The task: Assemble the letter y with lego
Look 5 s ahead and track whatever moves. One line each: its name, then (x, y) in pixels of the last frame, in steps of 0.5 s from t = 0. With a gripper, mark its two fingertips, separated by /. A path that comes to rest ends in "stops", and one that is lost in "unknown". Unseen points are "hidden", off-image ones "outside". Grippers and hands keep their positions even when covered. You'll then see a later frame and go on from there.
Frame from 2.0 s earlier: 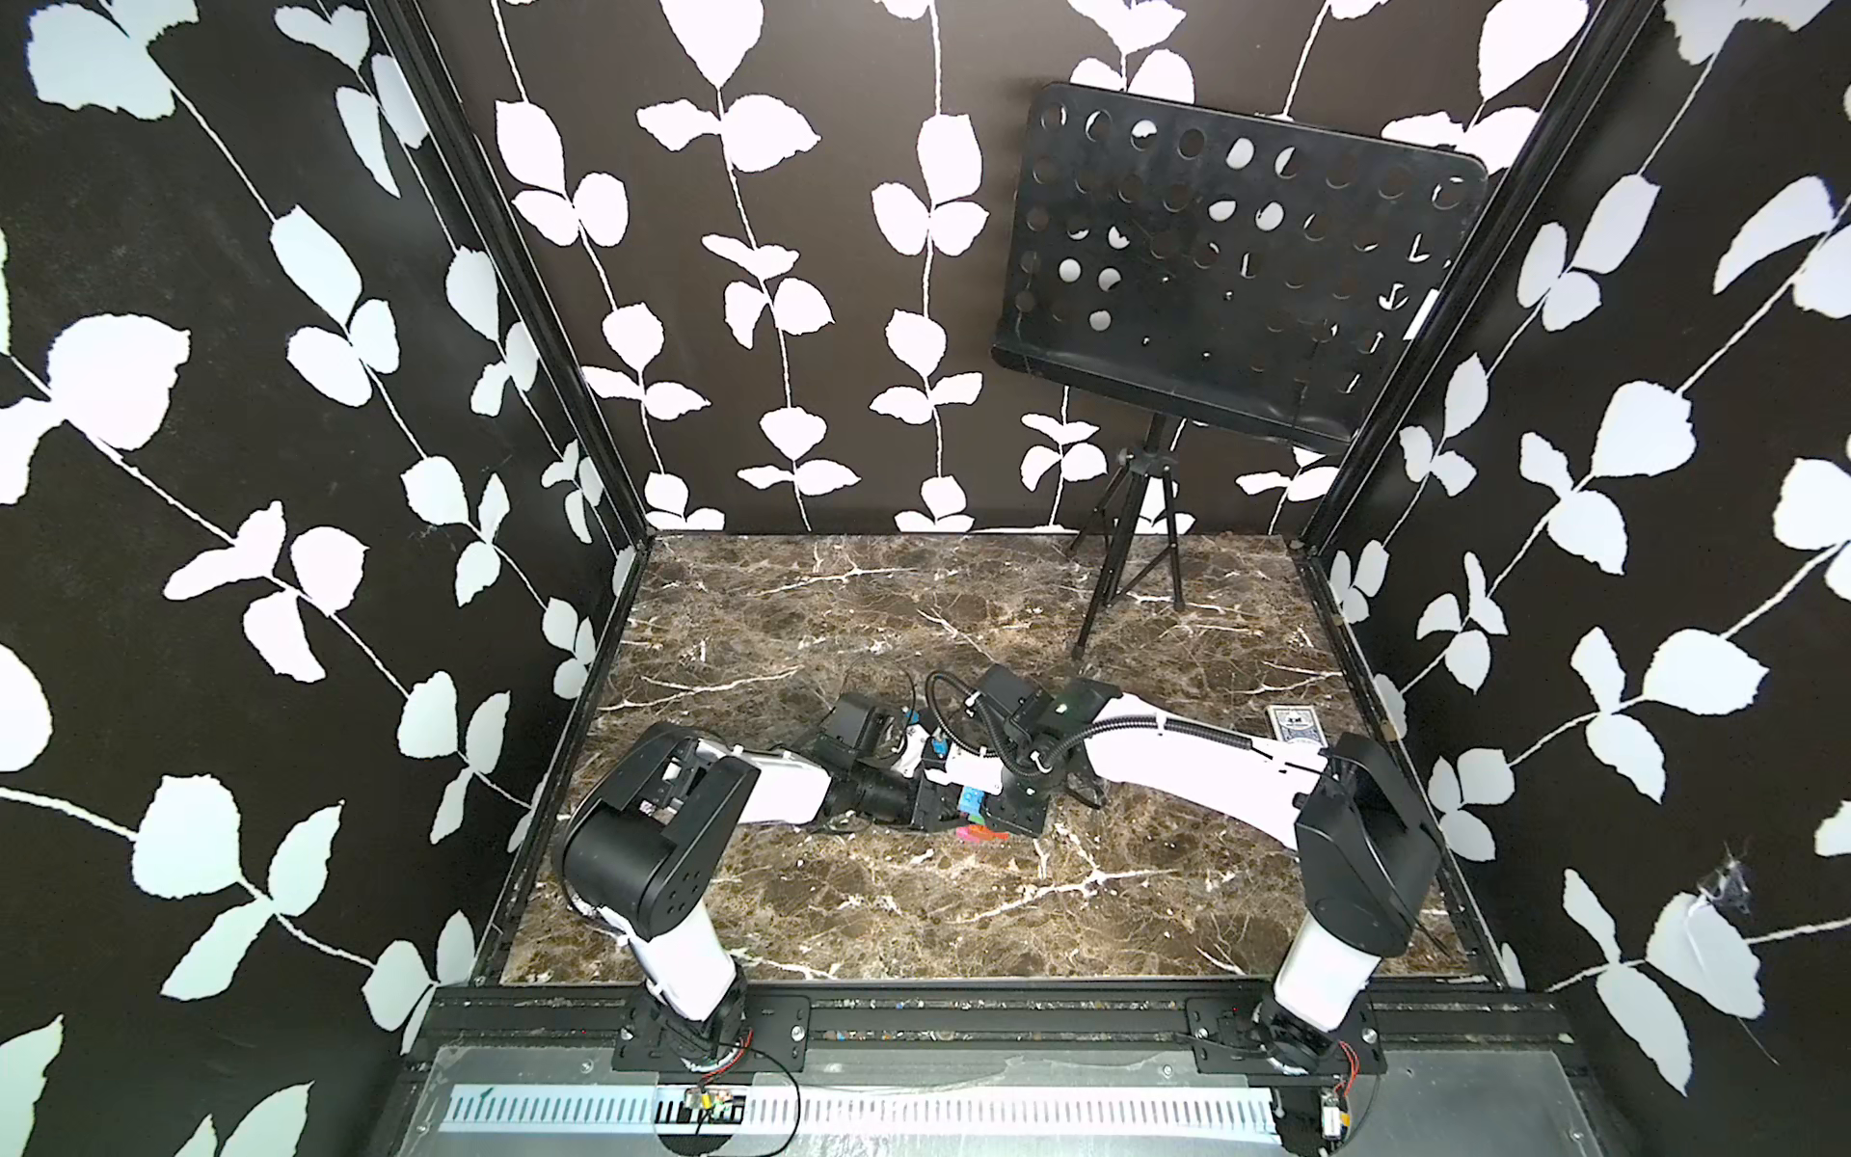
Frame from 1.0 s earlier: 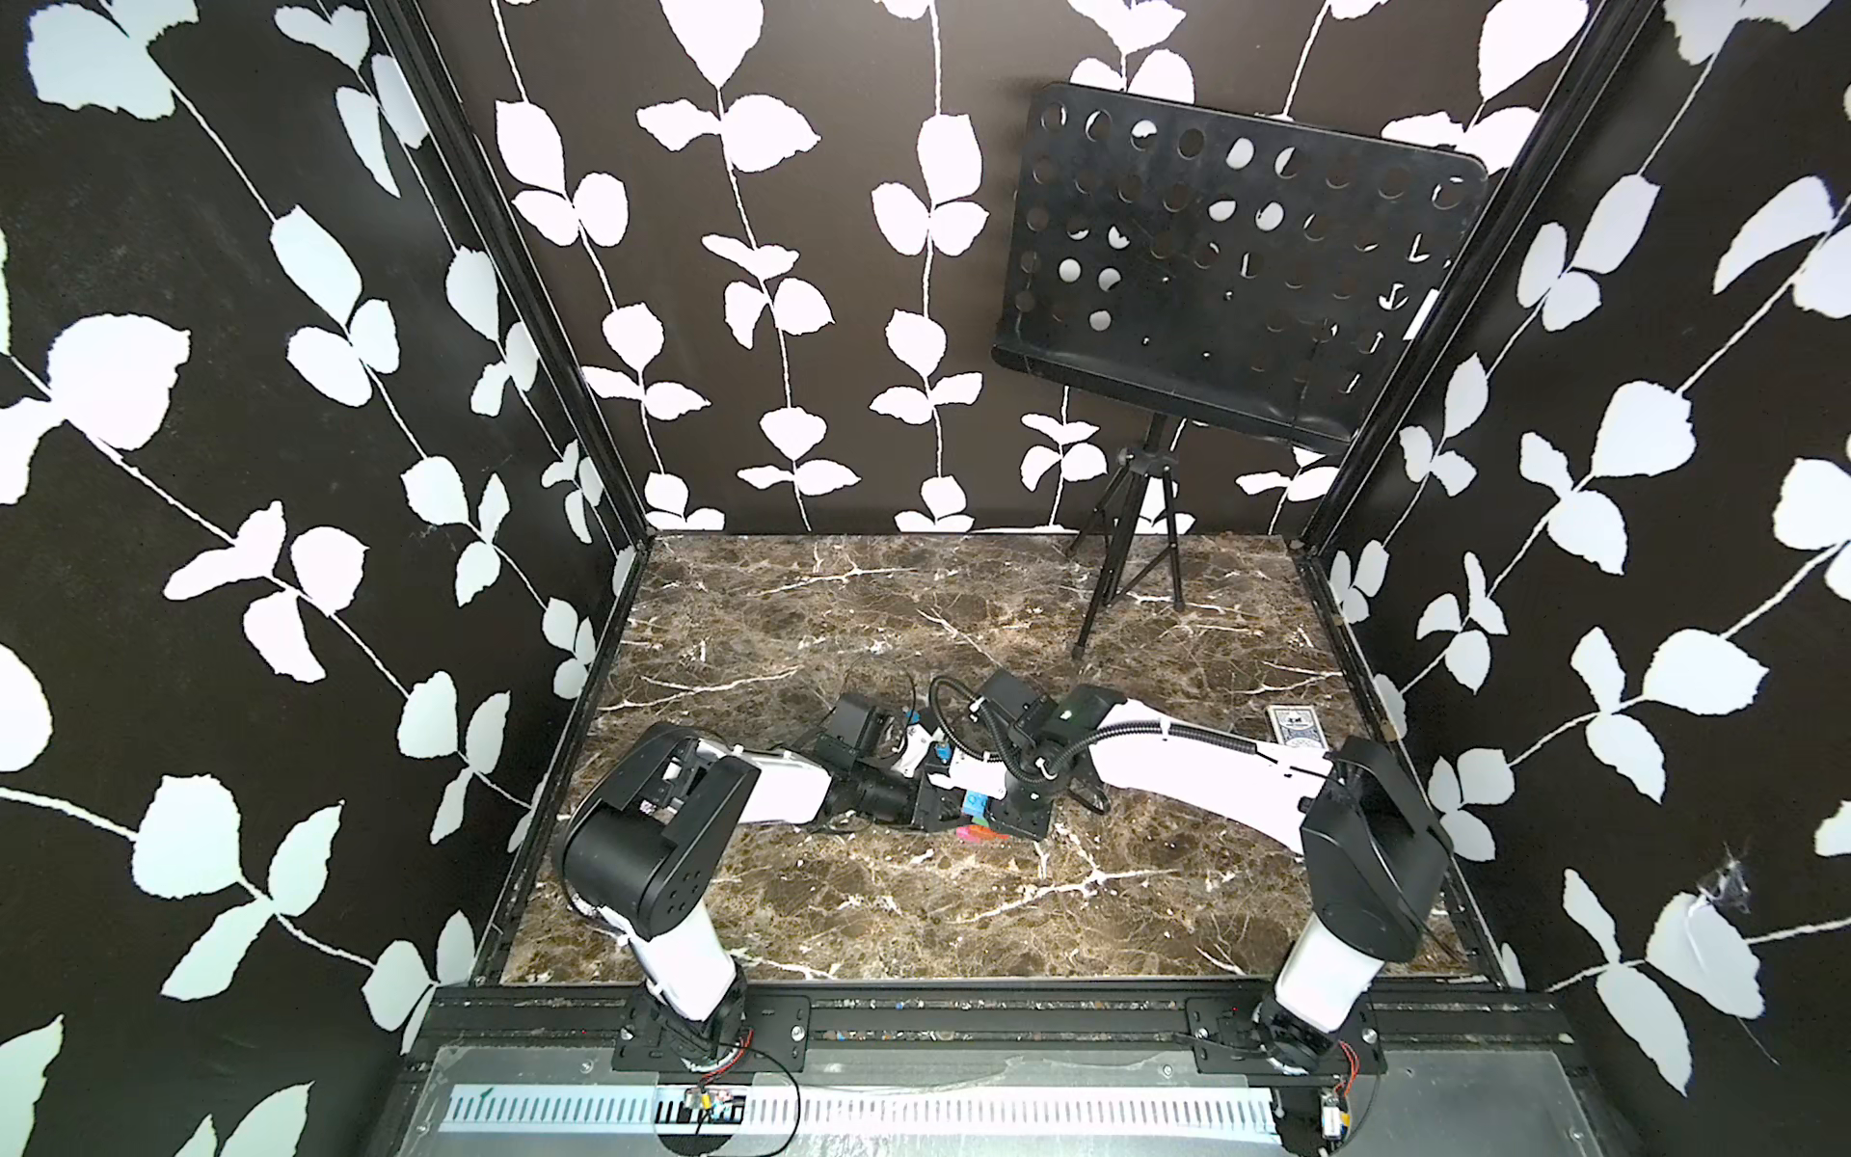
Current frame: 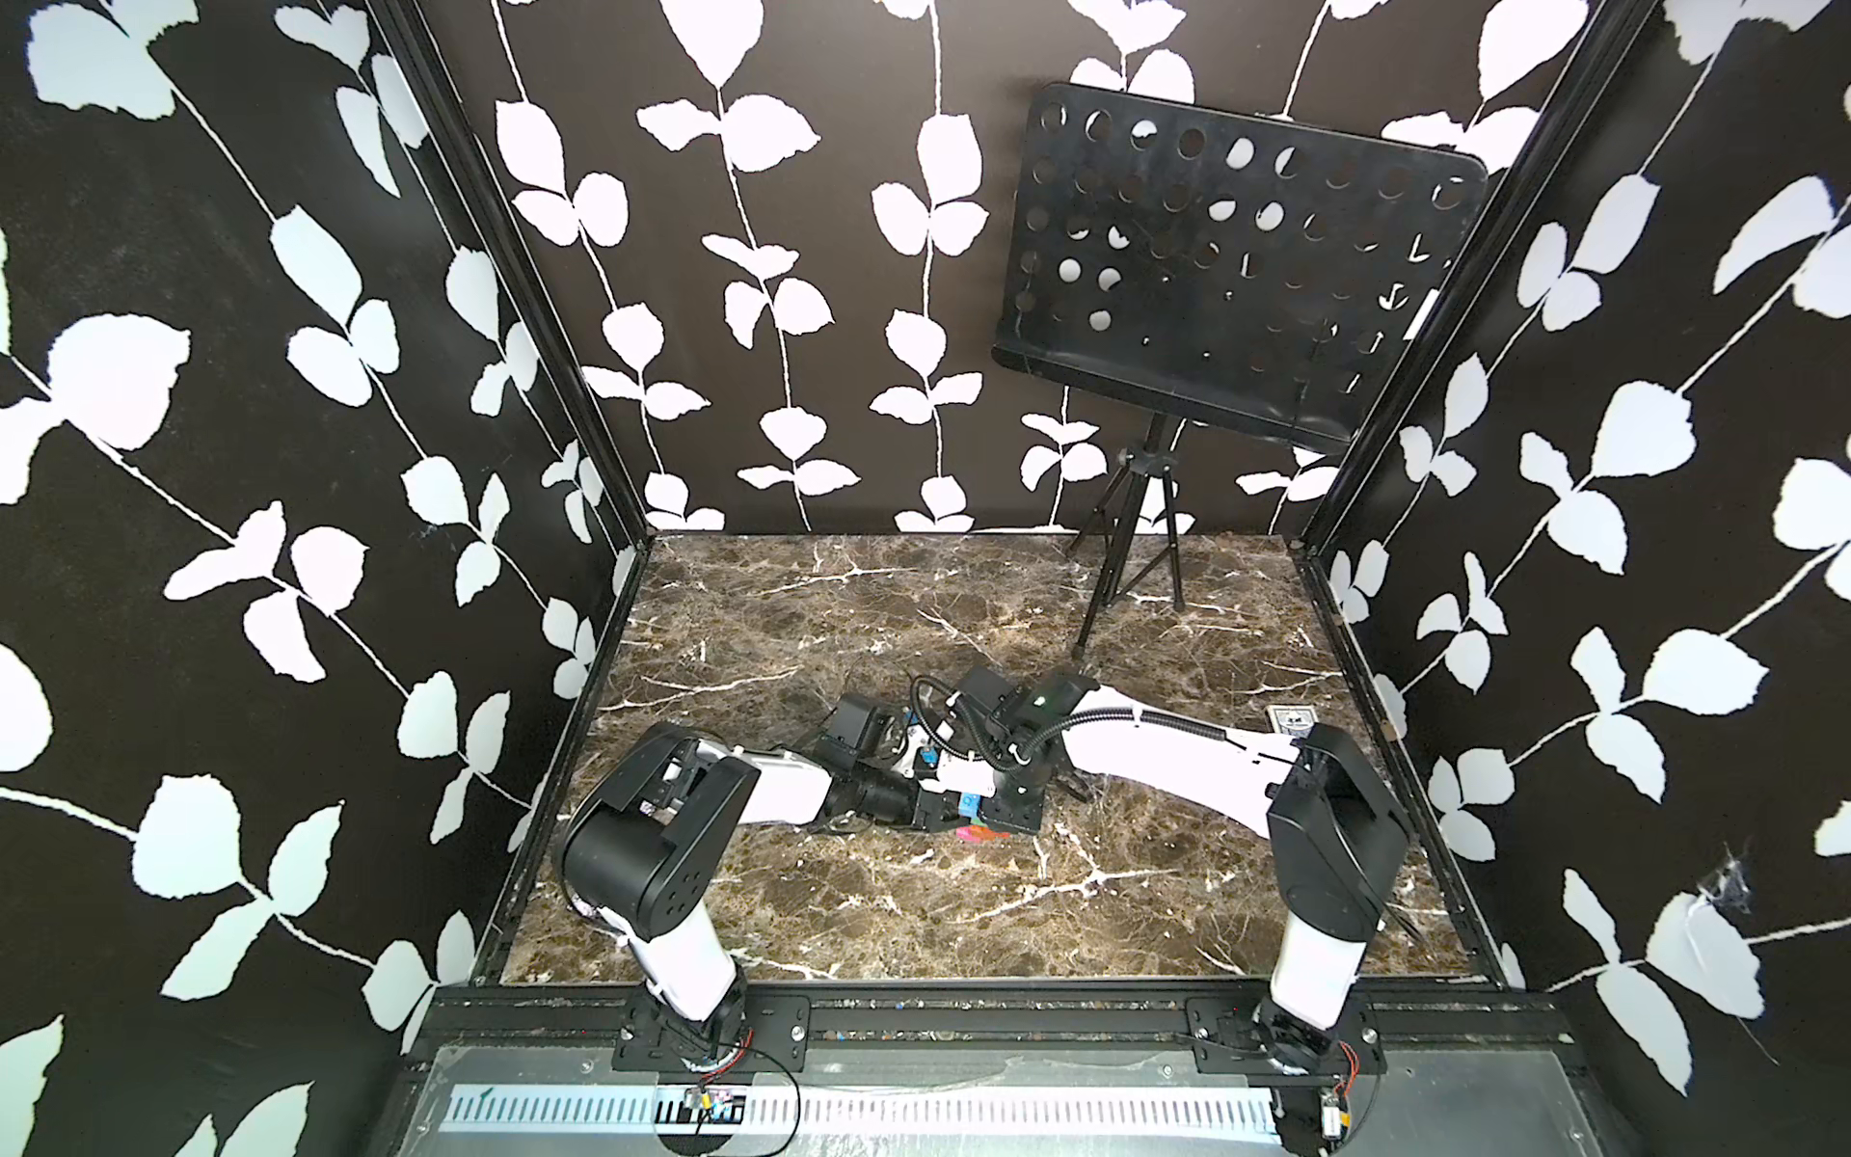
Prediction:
green, blue and white lego piece: (992, 810) (996, 791) (1003, 762) (1005, 739) (991, 725) (983, 717) (981, 717) (980, 720) (976, 711) (962, 697) (932, 684)
orange and pink lego piece: (980, 830) (979, 806) (976, 769) (971, 743) (954, 731) (946, 720) (946, 720) (946, 723) (941, 718) (930, 714) (910, 716)
robot's left gripper: (956, 819)/(974, 819) (939, 804)/(964, 803) (914, 727)/(942, 731) (928, 684)/(942, 732) (958, 691)/(964, 754) (957, 685)/(969, 744) (963, 682)/(976, 740) (970, 691)/(980, 737) (969, 688)/(981, 733) (944, 677)/(971, 709) (915, 691)/(955, 696)
robot's right gripper: (994, 829)/(998, 810) (991, 822)/(995, 802) (998, 796)/(1006, 779) (991, 746)/(1004, 743) (973, 724)/(984, 725) (967, 711)/(978, 713) (966, 712)/(976, 714) (967, 716)/(977, 718) (968, 712)/(988, 715) (1033, 651)/(1062, 652) (1066, 690)/(1100, 691)

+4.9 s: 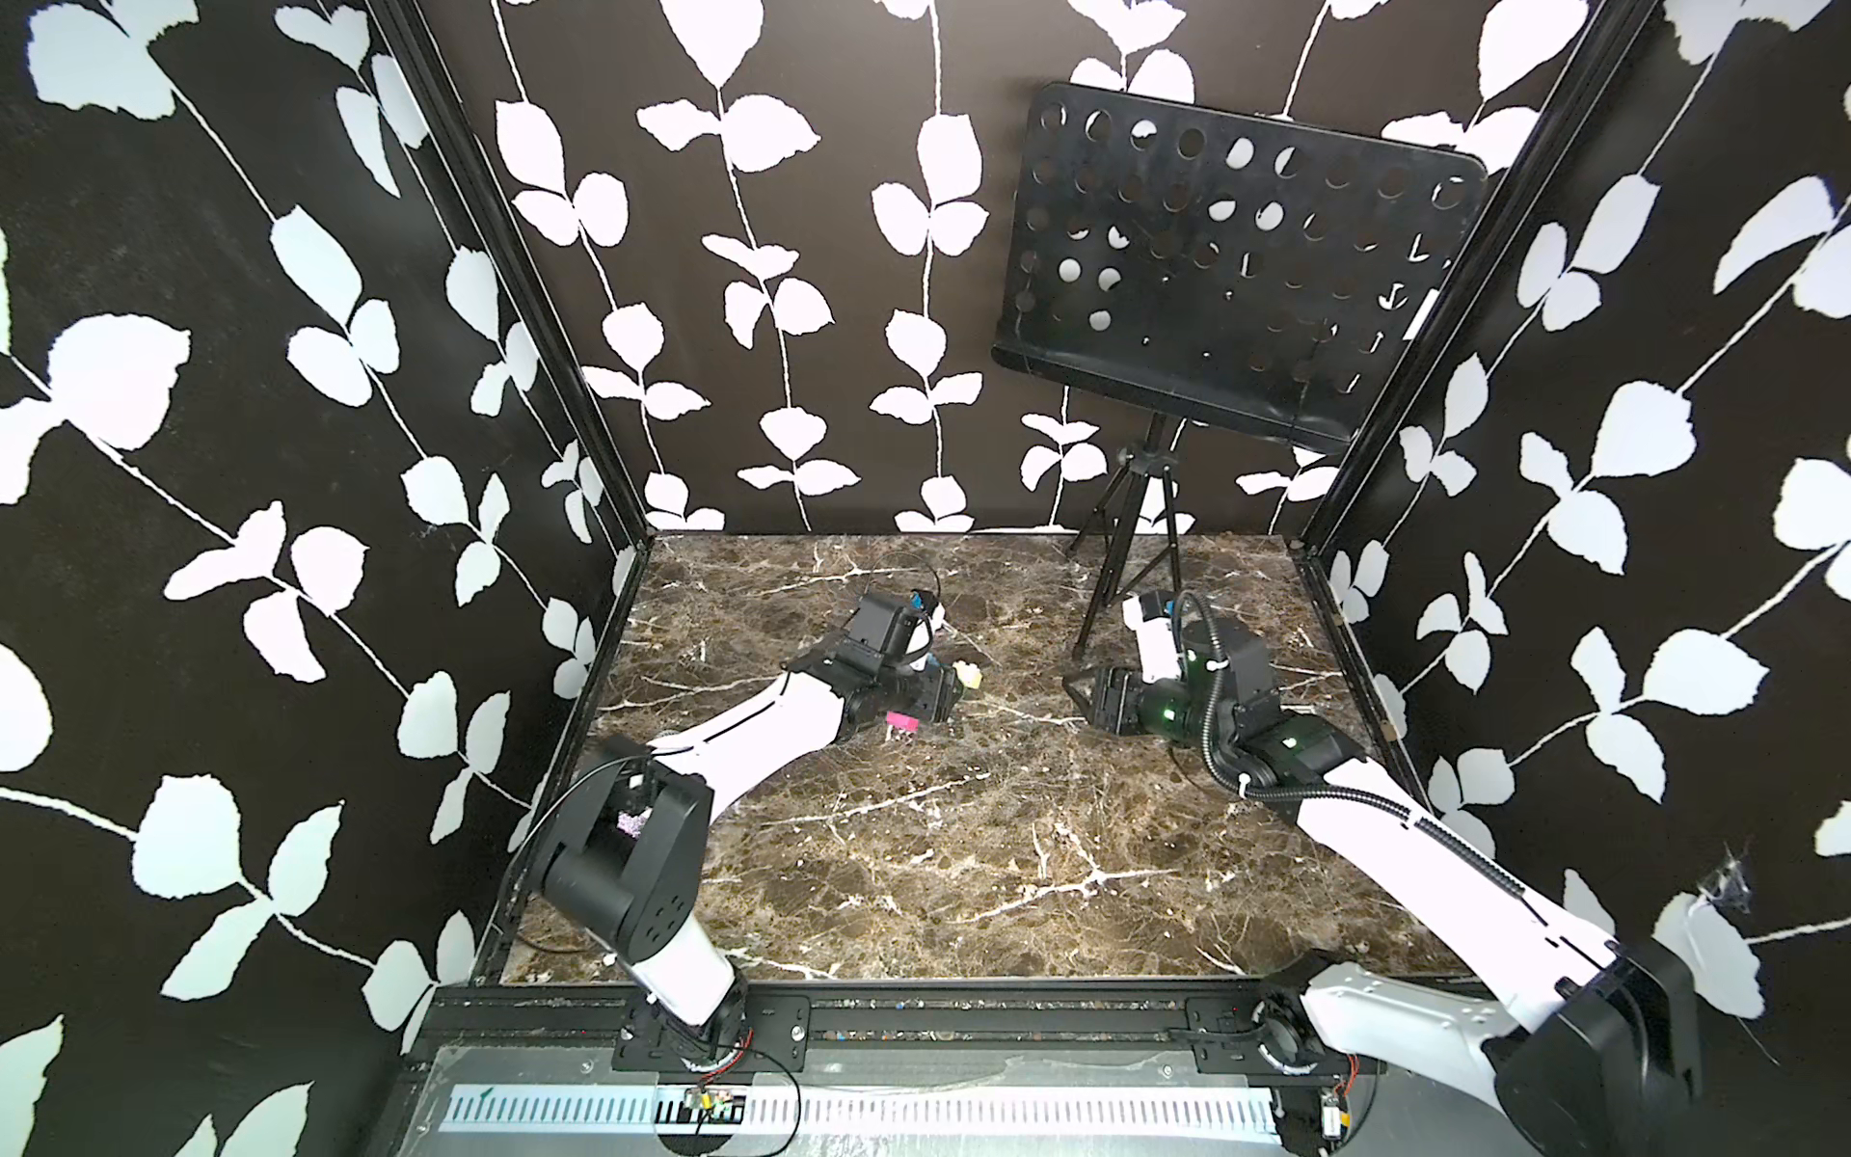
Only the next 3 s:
green, blue and white lego piece: (934, 680) (926, 694) (919, 709) stops
orange and pink lego piece: (911, 712) (906, 727) (900, 743) stops
robot's left gripper: (921, 680)/(959, 689) (899, 714)/(940, 714) (895, 724)/(936, 724) (885, 722)/(938, 724) (785, 653)/(853, 656) (728, 697)/(794, 703) (721, 683)/(788, 687)
robot's right gripper: (1063, 681)/(1096, 682) (1067, 702)/(1100, 702) (1063, 705)/(1097, 706) (1066, 702)/(1103, 703) (1176, 685)/(1240, 700) (1203, 710)/(1272, 716) (1185, 698)/(1251, 697)

